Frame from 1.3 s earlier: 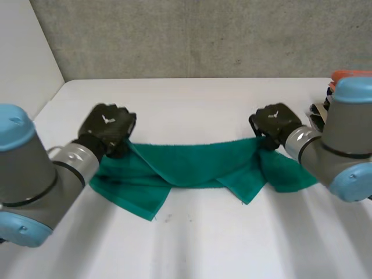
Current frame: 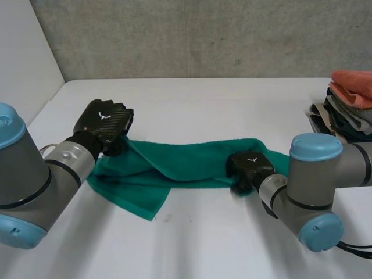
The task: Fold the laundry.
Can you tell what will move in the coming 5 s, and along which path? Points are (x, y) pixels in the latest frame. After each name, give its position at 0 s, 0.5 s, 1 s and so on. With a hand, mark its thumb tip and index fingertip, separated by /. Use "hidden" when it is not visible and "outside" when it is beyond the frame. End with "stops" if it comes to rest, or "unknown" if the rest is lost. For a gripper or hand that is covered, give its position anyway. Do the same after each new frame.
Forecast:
green towel: (196, 169) (208, 161) (218, 158) (197, 78) (192, 142) (190, 150) (197, 159) (206, 171) (208, 158) (211, 158) (240, 165)
left robot hand: (123, 148)/(128, 133) (109, 122)/(112, 109) (124, 108)/(127, 95) (113, 92)/(116, 76) (121, 172)/(129, 139) (107, 194)/(120, 161) (103, 189)/(117, 163) (103, 179)/(115, 159) (120, 138)/(131, 121) (125, 141)/(141, 97) (133, 150)/(148, 95)
right robot hand: (234, 189)/(229, 176) (299, 126)/(290, 114) (301, 116)/(294, 104) (305, 84)/(300, 68) (295, 166)/(289, 155) (295, 178)/(289, 165) (305, 177)/(297, 163) (318, 176)/(307, 159) (310, 138)/(302, 123) (310, 178)/(295, 138) outside

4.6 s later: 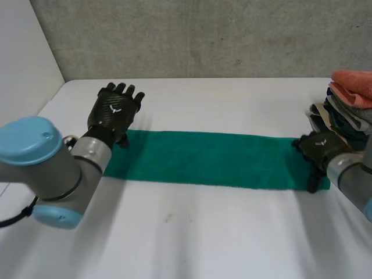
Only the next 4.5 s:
green towel: (212, 160) (247, 166) (212, 157) (199, 170) (191, 171) (188, 173) (188, 173) (188, 173) (181, 161) (254, 58)
left robot hand: (125, 145)/(142, 94) (135, 152)/(149, 95) (127, 139)/(139, 80) (141, 137)/(156, 77) (139, 136)/(151, 75) (151, 163)/(160, 109) (169, 192)/(182, 144) (180, 154)/(215, 88) (182, 148)/(221, 80) (180, 142)/(218, 69)
right robot hand: (312, 191)/(294, 144) outside (189, 145)/(176, 133) (231, 188)/(211, 143) (184, 195)/(162, 159) (188, 196)/(168, 158) (216, 195)/(199, 151) (207, 208)/(185, 162) (197, 179)/(184, 150) (281, 51)/(269, 32)

